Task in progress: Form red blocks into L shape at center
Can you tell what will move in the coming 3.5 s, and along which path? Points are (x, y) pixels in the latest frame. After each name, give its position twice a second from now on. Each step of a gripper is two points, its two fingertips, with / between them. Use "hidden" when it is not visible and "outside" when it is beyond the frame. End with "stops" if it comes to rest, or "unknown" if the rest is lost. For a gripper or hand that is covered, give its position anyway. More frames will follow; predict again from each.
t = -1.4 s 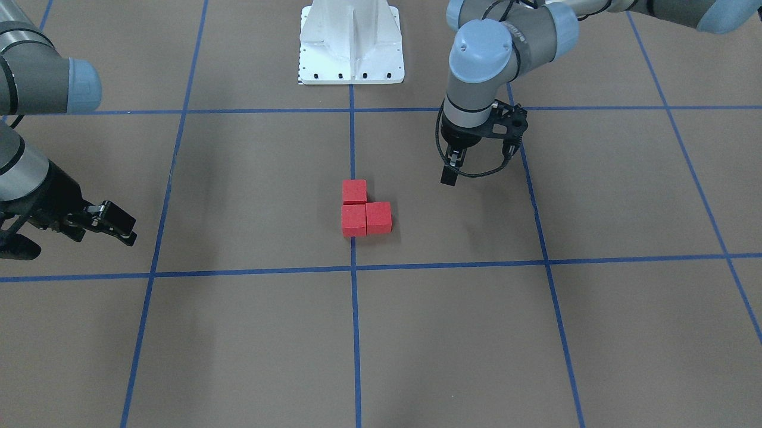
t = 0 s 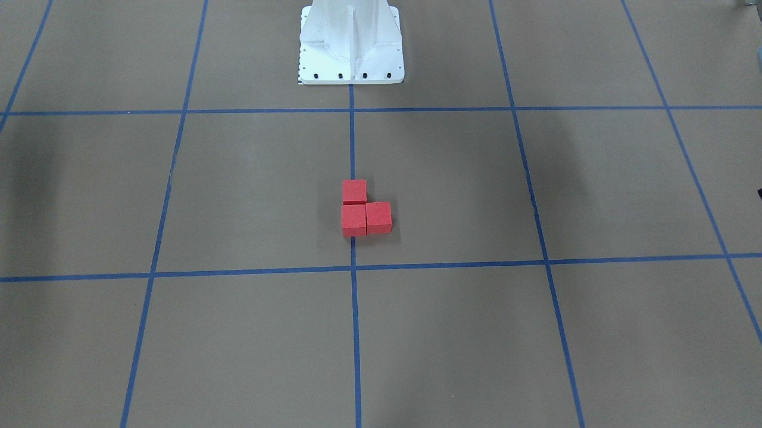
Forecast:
robot's left gripper: outside/(760, 196) outside outside outside outside outside stops

